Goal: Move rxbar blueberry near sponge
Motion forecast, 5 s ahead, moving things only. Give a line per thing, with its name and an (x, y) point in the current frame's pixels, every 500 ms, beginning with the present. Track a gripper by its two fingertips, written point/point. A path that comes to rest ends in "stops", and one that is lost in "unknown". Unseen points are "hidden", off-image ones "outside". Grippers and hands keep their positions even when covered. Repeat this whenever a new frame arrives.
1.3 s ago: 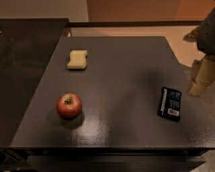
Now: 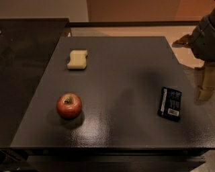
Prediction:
dark blue RXBAR snack bar: (170, 104) (170, 104) (170, 104) (170, 104) (170, 104) (170, 104) (170, 104) (170, 104) (170, 103) (170, 101) (167, 99)
robot gripper: (172, 46)/(201, 101) (168, 52)/(203, 107) (164, 59)/(206, 111) (159, 67)/(207, 115) (154, 76)/(204, 120) (152, 80)/(200, 122) (152, 84)/(194, 123) (154, 91)/(186, 119) (159, 96)/(180, 114) (161, 96)/(177, 111) (158, 95)/(173, 108)

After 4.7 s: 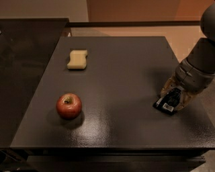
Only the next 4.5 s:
dark blue RXBAR snack bar: (169, 100) (164, 97) (154, 89) (143, 79) (131, 69) (121, 64) (112, 63) (104, 65) (96, 67) (92, 68)
robot gripper: (161, 96)/(175, 110) (155, 93)/(169, 106) (148, 86)/(160, 98) (137, 76)/(148, 88) (127, 65)/(136, 77) (116, 61)/(125, 72) (108, 60)/(117, 70) (100, 62)/(109, 71) (91, 64)/(100, 73) (85, 65)/(99, 76)

